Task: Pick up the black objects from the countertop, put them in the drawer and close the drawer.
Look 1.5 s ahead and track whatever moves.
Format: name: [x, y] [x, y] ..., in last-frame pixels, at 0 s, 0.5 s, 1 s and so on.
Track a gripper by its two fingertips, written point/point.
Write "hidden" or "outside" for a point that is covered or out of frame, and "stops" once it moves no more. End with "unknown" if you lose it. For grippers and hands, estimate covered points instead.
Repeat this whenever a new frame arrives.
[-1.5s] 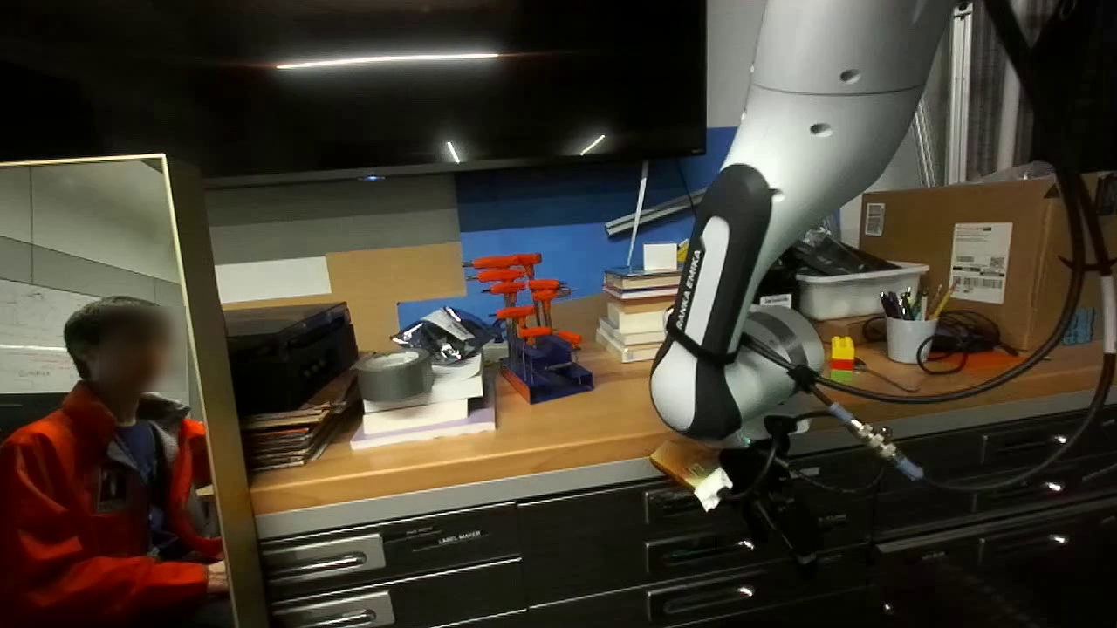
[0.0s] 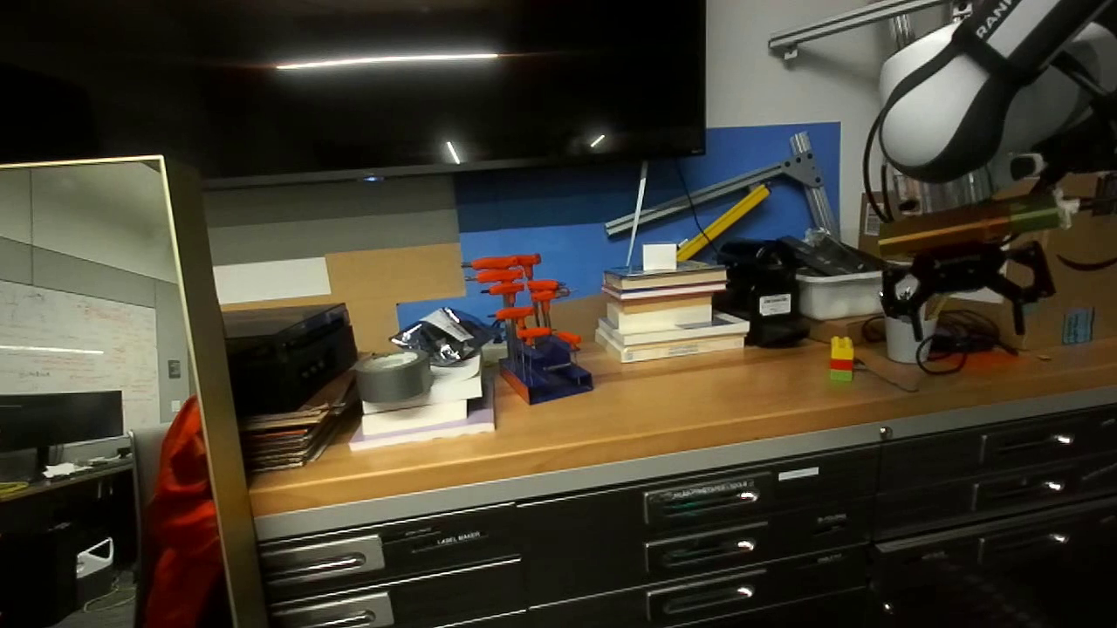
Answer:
gripper: [1017, 329]/[925, 337] [998, 300]/[905, 314] [1044, 285]/[964, 300] [1068, 273]/[1000, 287]

